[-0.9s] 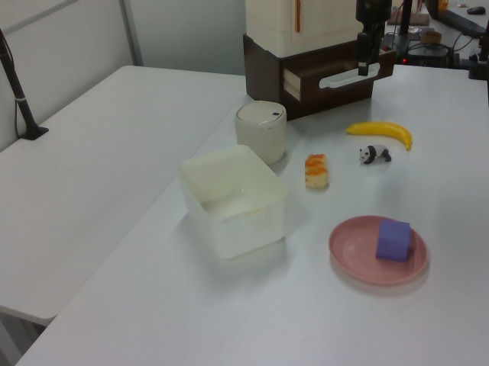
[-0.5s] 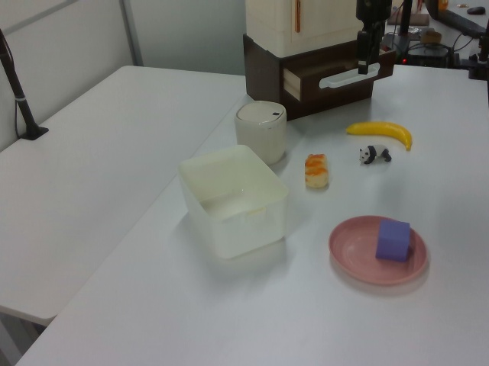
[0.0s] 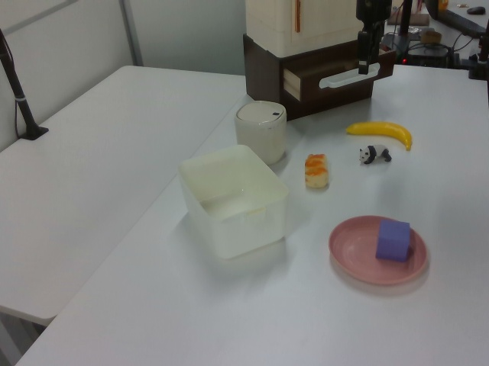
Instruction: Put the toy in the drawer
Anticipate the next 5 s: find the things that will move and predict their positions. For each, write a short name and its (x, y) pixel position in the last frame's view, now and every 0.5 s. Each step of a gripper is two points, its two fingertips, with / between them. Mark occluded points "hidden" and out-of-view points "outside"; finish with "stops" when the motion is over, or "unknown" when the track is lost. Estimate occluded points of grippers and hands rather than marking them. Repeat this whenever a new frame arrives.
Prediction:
panda toy: (375, 154) (375, 154) (375, 154) (375, 154) (375, 154) (374, 154) (364, 117) (353, 54) (339, 43) (345, 59) (343, 66)
gripper: (373, 59)/(363, 73) (372, 57)/(370, 71) (379, 79)/(385, 94) (382, 116)/(392, 132) (377, 138)/(387, 154) (378, 148)/(382, 154) (368, 115)/(372, 121) (356, 50)/(361, 57) (342, 37)/(346, 45) (332, 41)/(340, 56) (331, 44)/(337, 58)

